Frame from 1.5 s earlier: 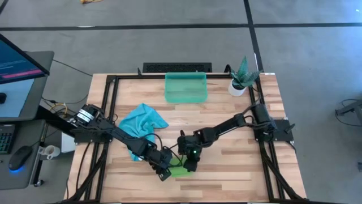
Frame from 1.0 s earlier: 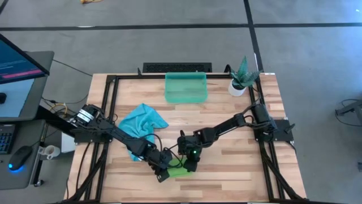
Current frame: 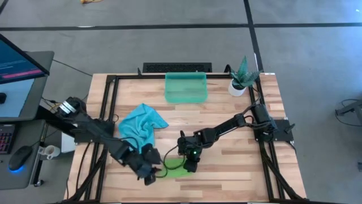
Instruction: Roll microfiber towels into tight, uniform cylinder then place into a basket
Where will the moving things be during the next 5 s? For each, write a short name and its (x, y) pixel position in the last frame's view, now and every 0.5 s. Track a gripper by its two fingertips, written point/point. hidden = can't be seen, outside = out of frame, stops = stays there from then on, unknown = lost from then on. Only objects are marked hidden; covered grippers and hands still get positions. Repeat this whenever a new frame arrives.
robot's left gripper: (160, 165)/(161, 170) (167, 173)/(167, 178) (163, 168)/(164, 172) (162, 168)/(163, 172) (162, 169)/(163, 173) (164, 168)/(165, 172) (164, 168)/(165, 172) (164, 168)/(166, 172) (166, 165)/(167, 169) (173, 166)/(174, 171) (169, 163)/(170, 167)
robot's right gripper: (190, 172)/(190, 172) (189, 172)/(190, 172) (189, 173)/(189, 172) (187, 174)/(189, 170) (190, 161)/(192, 156) (187, 162)/(187, 154) (184, 170)/(183, 165) (184, 163)/(184, 163) stops

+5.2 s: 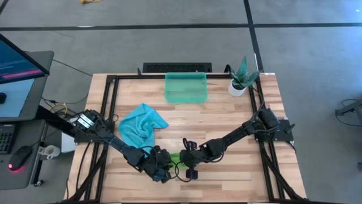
robot's left gripper: (167, 162)/(168, 166) (168, 163)/(170, 167) (163, 158)/(165, 162) (161, 157)/(163, 161) (163, 156)/(164, 160) (160, 150)/(163, 156) (154, 138)/(157, 145) (163, 149)/(164, 155) (166, 155)/(167, 161) (165, 156)/(166, 161) (164, 158)/(165, 160)

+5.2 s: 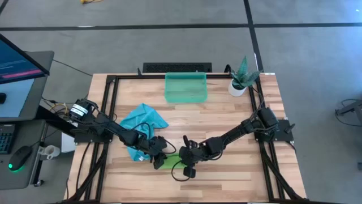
robot's left gripper: (164, 159)/(164, 159) (164, 159)/(164, 159) (164, 159)/(164, 159) (165, 159)/(166, 163) (166, 157)/(166, 161) (168, 155)/(169, 159) (164, 148)/(164, 153) (163, 151)/(164, 158) (165, 153)/(167, 161) (165, 154)/(166, 161) (167, 159)/(167, 160)

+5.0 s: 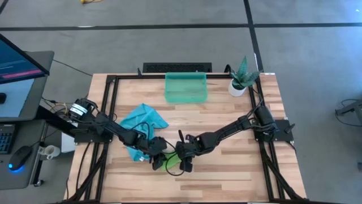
robot's right gripper: (180, 158)/(181, 153) (185, 159)/(186, 151) (189, 153)/(190, 144) (185, 154)/(185, 146) (182, 159)/(180, 150) (181, 156)/(180, 148) (182, 159)/(181, 151) (183, 160)/(183, 159) (185, 159)/(185, 158) (185, 158)/(185, 157) (184, 151)/(184, 150)

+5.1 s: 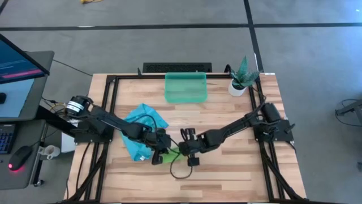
green microfiber towel: (174, 155) (174, 138) (175, 138) (175, 141) (175, 144) (175, 146) (175, 145) stops
robot's left gripper: (168, 153)/(168, 153) (170, 135)/(170, 135) (168, 135)/(168, 135) (168, 147)/(168, 147) (167, 144)/(167, 144) (166, 141)/(167, 145) (166, 140)/(166, 145) (172, 146)/(173, 152) (167, 140)/(168, 145) (166, 141)/(167, 146) (164, 136)/(165, 143)
robot's right gripper: (183, 148)/(183, 147) (182, 129)/(182, 128) (183, 134)/(183, 133) (183, 141)/(183, 141) stops

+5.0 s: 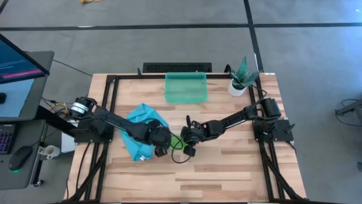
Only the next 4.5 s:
robot's left gripper: (164, 136)/(165, 143) (150, 131)/(153, 138) (160, 135)/(161, 141) (160, 135)/(163, 140) (164, 140)/(169, 145) (167, 141)/(169, 144) (168, 143)/(168, 143) stops
robot's right gripper: (184, 141)/(185, 140) (184, 141)/(185, 140) (184, 141)/(185, 140) (184, 141)/(184, 140) (184, 141)/(185, 140) (184, 141)/(184, 140) (184, 142)/(185, 139) (186, 140)/(188, 133) (201, 135)/(203, 128) (196, 137)/(199, 133)

